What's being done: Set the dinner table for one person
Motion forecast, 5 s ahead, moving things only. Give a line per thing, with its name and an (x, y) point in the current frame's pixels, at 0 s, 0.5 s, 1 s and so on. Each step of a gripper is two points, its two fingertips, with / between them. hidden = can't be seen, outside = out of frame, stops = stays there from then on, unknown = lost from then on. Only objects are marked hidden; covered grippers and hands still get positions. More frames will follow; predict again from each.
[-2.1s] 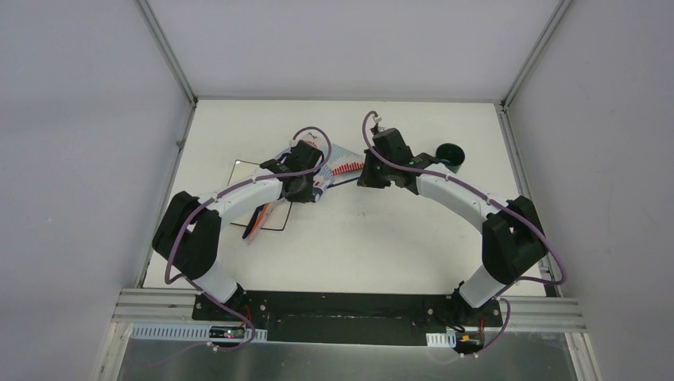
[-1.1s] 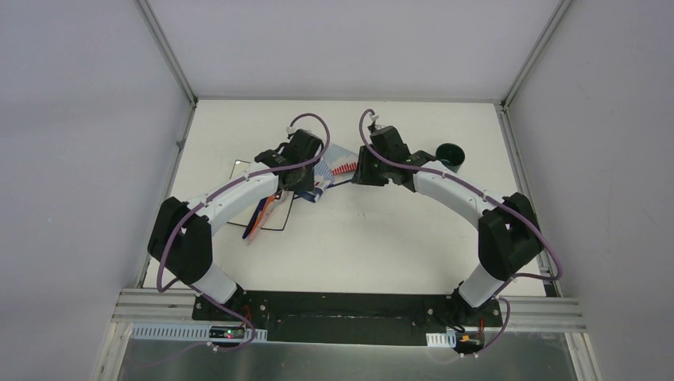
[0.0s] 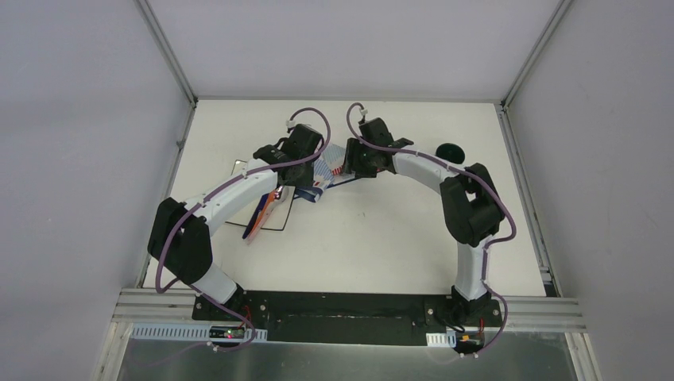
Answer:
robot's right gripper: (342, 172)/(356, 175) (343, 158)/(356, 162) (357, 163)/(373, 165) (368, 162)/(386, 163) (364, 164)/(379, 166) (370, 165)/(370, 165) (371, 166)/(371, 166) (376, 167)/(376, 167) (385, 165)/(385, 165) stops

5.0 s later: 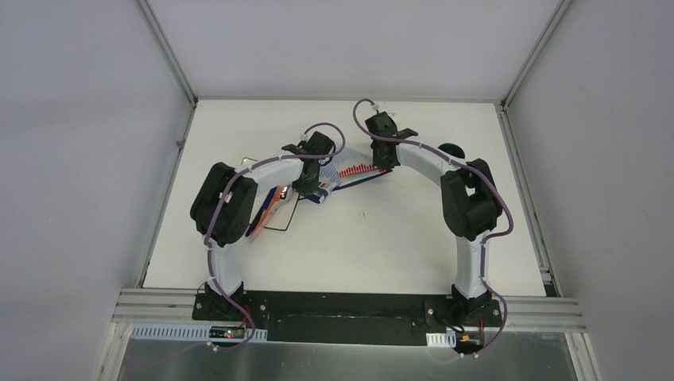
white square plate: (265, 195) (254, 194) (247, 203) (247, 211) (247, 212) (246, 211) (242, 211) stops
robot's left gripper: (308, 191)/(308, 191) (289, 183)/(289, 183) (274, 178)/(274, 178) (271, 177)/(271, 177) (288, 179)/(288, 179) (296, 195)/(296, 195) (302, 213)/(302, 213) (294, 220)/(294, 220) (296, 212)/(296, 212) (302, 206)/(302, 206) (285, 202)/(285, 202)

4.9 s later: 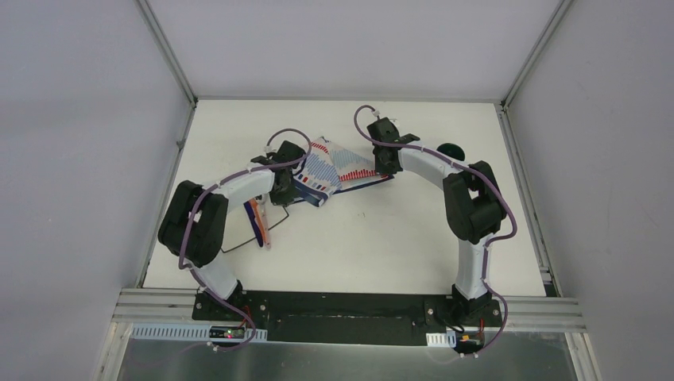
robot's left gripper: (287, 203)/(287, 203) (275, 208)/(275, 208) (287, 194)/(287, 194) (296, 197)/(296, 197) (285, 195)/(285, 195) (281, 196)/(281, 196) (274, 197)/(274, 197) (281, 195)/(281, 195) (291, 193)/(291, 193) (281, 197)/(281, 197) (278, 199)/(278, 199)

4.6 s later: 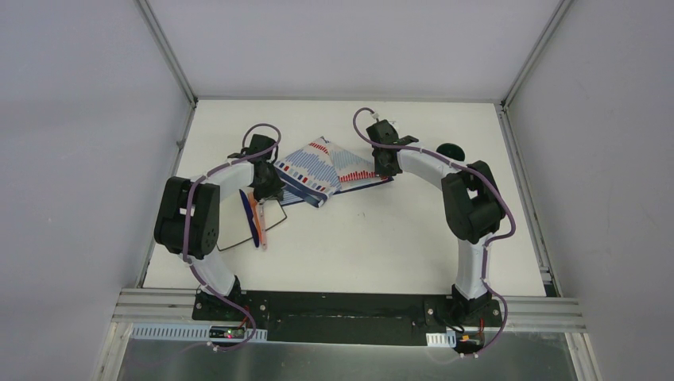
white square plate: (239, 209) (236, 210) (230, 212) (223, 214) (220, 215) (213, 218) (209, 221) stops
blue knife: (250, 218) (247, 219) (240, 221) (233, 223) (231, 224) (221, 229) (214, 233) stops
orange fork: (256, 220) (253, 221) (247, 223) (240, 225) (237, 226) (228, 231) (221, 235) stops
pink-handled metal spoon: (261, 218) (258, 219) (252, 221) (244, 223) (241, 224) (232, 228) (226, 232) stops
robot's left gripper: (281, 198)/(281, 198) (277, 200)/(277, 200) (264, 203)/(264, 203) (263, 203)/(263, 203) (261, 204)/(261, 204) (253, 211)/(253, 211) (254, 211)/(254, 211) (282, 169)/(282, 169) (292, 178)/(292, 178) (295, 178)/(295, 178) (298, 181)/(298, 181)
robot's right gripper: (386, 174)/(386, 174) (385, 174)/(385, 174) (382, 175)/(382, 175) (382, 175)/(382, 175) (382, 175)/(382, 175) (382, 174)/(382, 174) (382, 174)/(382, 174) (376, 160)/(389, 159) (400, 157)/(400, 157) (419, 159)/(419, 159) (445, 161)/(445, 161)

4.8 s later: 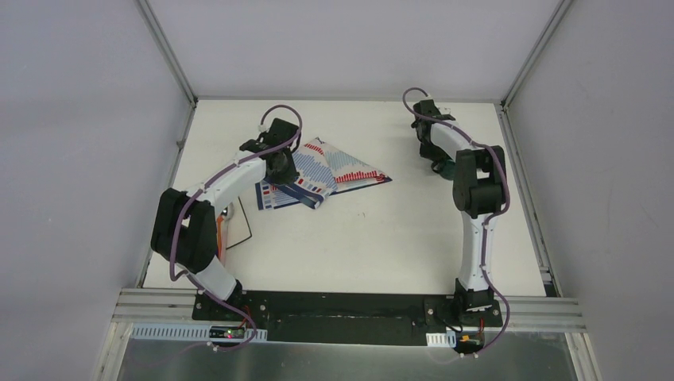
dark green mug: (453, 162) (462, 163) (469, 163) stops
robot's left gripper: (297, 180)/(297, 180) (300, 183)/(300, 183) (300, 173)/(300, 173) (301, 164)/(302, 163) (316, 177)/(318, 177) (315, 208)/(318, 209) (314, 196)/(317, 197) (321, 198)/(326, 201) (315, 198)/(320, 201) (317, 198)/(317, 198) (295, 173)/(295, 173)
robot's right gripper: (438, 160)/(438, 160) (454, 163)/(454, 163) (445, 161)/(446, 161) (389, 140)/(403, 141) (365, 185)/(378, 186) (381, 164)/(396, 165) (400, 152)/(416, 153) (406, 152)/(422, 154) stops

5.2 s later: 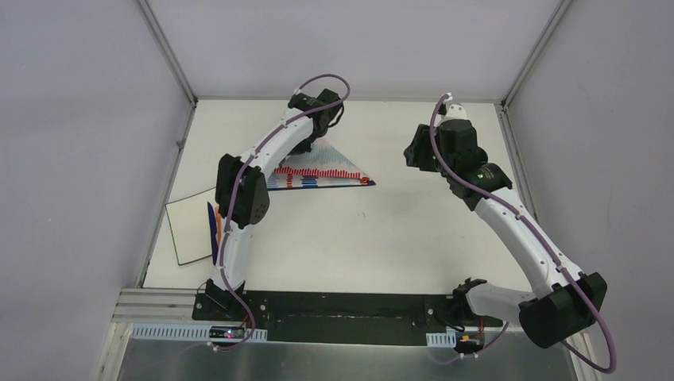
patterned cloth placemat: (310, 166) (301, 159) (299, 156) (298, 156) (296, 155) (295, 155) (295, 155) (295, 155) (299, 158) (320, 169) (332, 176)
robot's left gripper: (284, 153)/(284, 153) (268, 124)/(268, 124) (253, 114)/(253, 114) (256, 93)/(257, 93) (277, 101)/(277, 101) (241, 90)/(242, 89) (251, 111)/(252, 111) (254, 115)/(254, 115) (256, 118)/(256, 118) (260, 123)/(260, 123) (261, 126)/(261, 126)
robot's right gripper: (407, 151)/(421, 153) (404, 155)/(418, 157) (395, 160)/(409, 161) (389, 164)/(404, 165) (362, 162)/(377, 158) (352, 174)/(366, 168) (342, 170)/(355, 164) (340, 163)/(340, 163) (349, 177)/(349, 177) (375, 197)/(375, 197) (385, 206)/(387, 206)

